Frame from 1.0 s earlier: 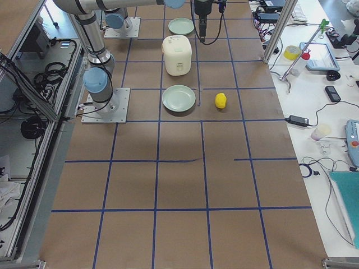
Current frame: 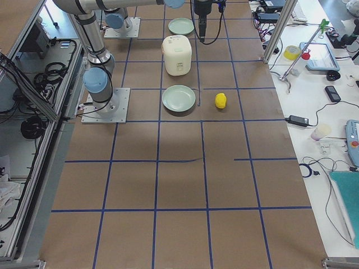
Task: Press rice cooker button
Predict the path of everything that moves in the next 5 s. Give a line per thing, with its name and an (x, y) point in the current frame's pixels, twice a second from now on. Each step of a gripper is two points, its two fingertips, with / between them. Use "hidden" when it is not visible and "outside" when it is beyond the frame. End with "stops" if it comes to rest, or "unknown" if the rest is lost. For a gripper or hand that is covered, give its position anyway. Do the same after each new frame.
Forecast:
black robot gripper: (202, 43)/(202, 41) (202, 43)/(202, 41) (201, 42)/(201, 41) (196, 41)/(196, 40) (184, 44)/(184, 43) (181, 47)/(181, 46) (180, 50)/(180, 49) stops

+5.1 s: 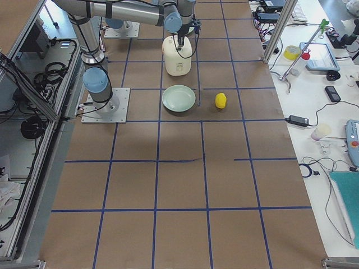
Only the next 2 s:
cream rice cooker lid: (177, 44) (176, 34) (175, 24) stops
black robot gripper: (179, 50)/(179, 49) (188, 46)/(188, 45) (196, 43)/(196, 42) (199, 44)/(199, 43) (201, 45)/(201, 44)

